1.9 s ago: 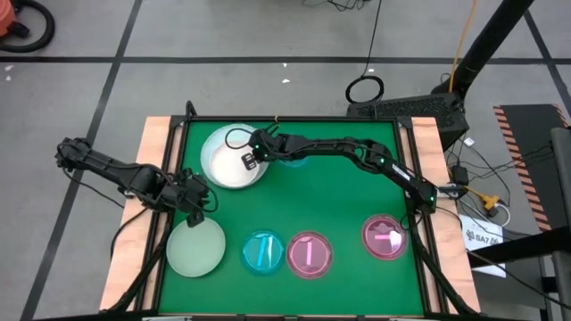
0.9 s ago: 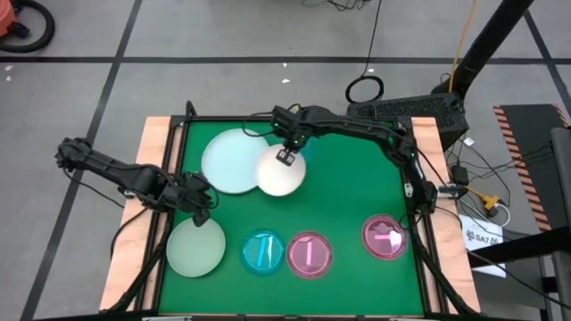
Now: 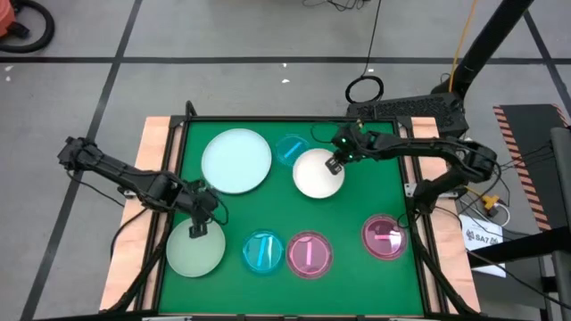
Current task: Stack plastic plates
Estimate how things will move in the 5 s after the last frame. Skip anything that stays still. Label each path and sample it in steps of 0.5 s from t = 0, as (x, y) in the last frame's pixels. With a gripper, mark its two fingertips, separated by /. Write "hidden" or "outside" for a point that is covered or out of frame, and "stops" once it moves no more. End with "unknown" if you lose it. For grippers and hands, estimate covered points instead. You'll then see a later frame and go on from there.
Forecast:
pale green plate: (195, 247) (195, 247) (195, 247) (195, 247) (195, 247) (205, 237) (215, 228) (225, 218) (230, 196) (234, 173) (237, 160)
robot's left gripper: (213, 212)/(213, 217) (208, 224)/(207, 229) (205, 219)/(204, 224) (212, 214)/(210, 223) (218, 220)/(216, 228) (217, 226)/(217, 226) (218, 218)/(217, 218) (232, 186)/(232, 186) (229, 133)/(229, 133) (225, 138)/(225, 138) (224, 138)/(225, 139)
robot's right gripper: (331, 155)/(331, 155) (335, 159)/(335, 158) (334, 161)/(338, 157) (333, 161)/(338, 156) (327, 156)/(333, 151) (327, 156)/(332, 150) (323, 151)/(328, 145) (324, 140)/(330, 134) stops

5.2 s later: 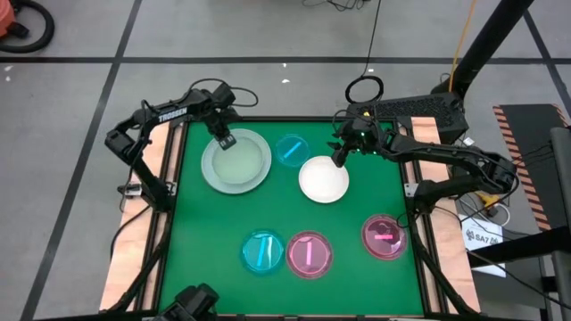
white plate: (324, 179) (324, 179) (324, 179) (324, 179) (324, 179) (324, 179) (324, 179) (326, 178) (326, 175) (318, 169) (298, 160)
robot's left gripper: (224, 138)/(225, 139) (247, 130)/(248, 131) (247, 137)/(247, 139) (229, 136)/(230, 138) (223, 137)/(224, 139) stops
robot's right gripper: (326, 141)/(331, 134) (325, 140)/(330, 135) (319, 167)/(325, 164) (311, 171)/(316, 169) (335, 170)/(344, 168) (343, 181)/(352, 179) (339, 177)/(348, 174) (343, 172)/(347, 171) (344, 177)/(348, 176) (342, 173)/(342, 173) (317, 158)/(318, 158)

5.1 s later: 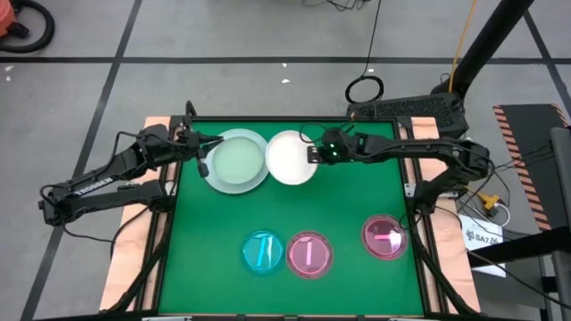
white plate: (292, 158) (266, 151) (244, 142) (240, 151) (237, 158) stops
robot's left gripper: (223, 138)/(224, 140) (223, 135)/(224, 138) (222, 133)/(223, 135) (211, 129)/(212, 131) (208, 128)/(209, 130) (209, 130)/(210, 132) (211, 134)/(212, 136) stops
robot's right gripper: (312, 155)/(312, 155) (287, 144)/(287, 144) (265, 136)/(265, 136) (257, 144)/(257, 144) (254, 146)/(258, 145) (261, 145)/(264, 144) (283, 163)/(284, 158) (284, 166)/(285, 162) (289, 167)/(290, 163) (297, 170)/(297, 166) (295, 161)/(295, 160)

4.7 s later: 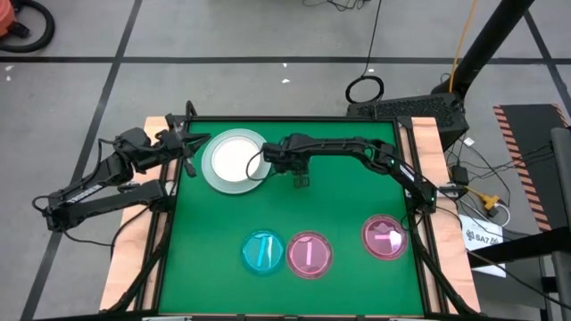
translucent blue plate: (292, 151) (292, 151) (292, 151) (292, 149) (291, 146) (291, 143) (291, 138) (284, 134) (253, 141) (241, 142) (237, 145)
robot's right gripper: (301, 167)/(300, 163) (295, 161)/(295, 161) (295, 161)/(295, 161) (295, 160)/(296, 153) (288, 158)/(289, 152) (287, 157)/(288, 152) (293, 153)/(293, 153) (283, 150)/(283, 150) (258, 157)/(258, 157) (248, 157)/(248, 157) (241, 158)/(241, 158)

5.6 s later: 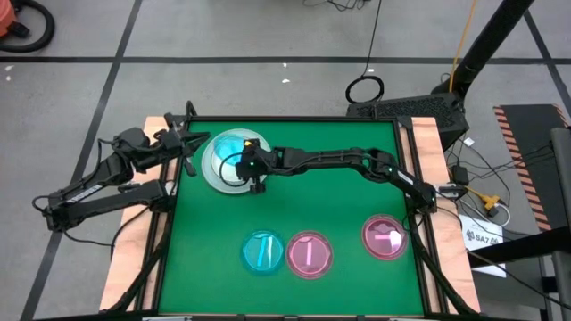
translucent blue plate: (232, 149) (235, 156) (238, 160) stops
robot's left gripper: (211, 133)/(211, 135) (211, 134)/(212, 136) (213, 136)/(214, 138) (236, 155)/(237, 157) (247, 191)/(247, 193) (255, 206)/(256, 208) stops
robot's right gripper: (240, 166)/(240, 166) (239, 166)/(239, 163) (275, 177)/(275, 172) (308, 196)/(309, 191) (307, 224)/(307, 219) (304, 239)/(305, 229) (307, 236)/(309, 226) (307, 238)/(309, 228) (308, 227)/(310, 218) (322, 231)/(324, 222) (323, 234)/(325, 226)

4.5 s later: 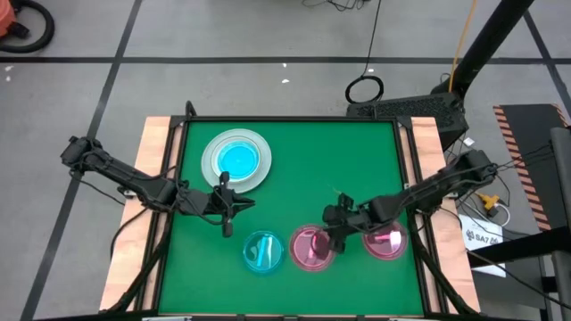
translucent pink plate: (312, 248) (312, 248) (312, 248) (311, 242) (310, 233) (308, 224) (302, 207) (295, 188) (292, 187) stops
robot's left gripper: (255, 203)/(255, 205) (255, 202)/(256, 204) (256, 199)/(256, 201) (256, 199)/(256, 201) (256, 199)/(256, 201) (258, 193)/(258, 195) (258, 185)/(260, 198) (270, 184)/(273, 198) (270, 180)/(275, 193) (270, 179)/(274, 190) (271, 181)/(273, 187)
robot's right gripper: (322, 231)/(324, 222) (323, 234)/(325, 226) (317, 236)/(319, 229) (317, 235)/(317, 232) (315, 229)/(315, 228) (314, 209)/(314, 209) (315, 180)/(315, 180) (308, 174)/(308, 174) (302, 174)/(302, 174) stops

